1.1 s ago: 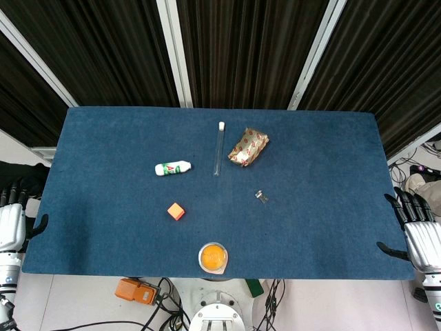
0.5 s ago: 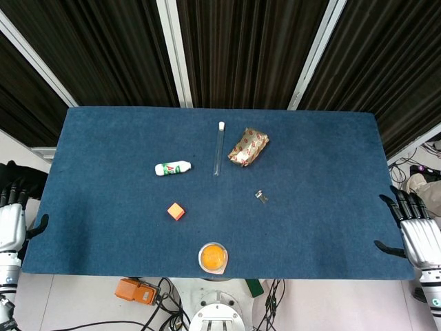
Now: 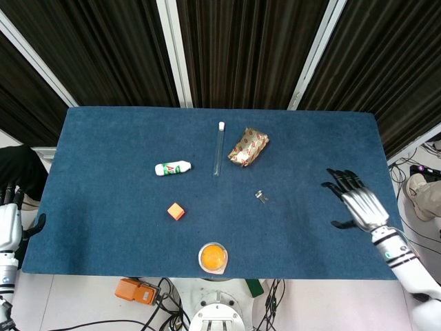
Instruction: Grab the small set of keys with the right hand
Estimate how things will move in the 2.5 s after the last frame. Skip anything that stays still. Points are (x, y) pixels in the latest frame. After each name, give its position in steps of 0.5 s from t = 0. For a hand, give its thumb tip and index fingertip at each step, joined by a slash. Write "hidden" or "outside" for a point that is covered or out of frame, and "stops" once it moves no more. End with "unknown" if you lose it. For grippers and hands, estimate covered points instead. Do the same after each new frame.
right robot hand: (331, 223)/(322, 184) (286, 203)/(275, 178) (268, 196)/(260, 182) (263, 196)/(260, 188) stops

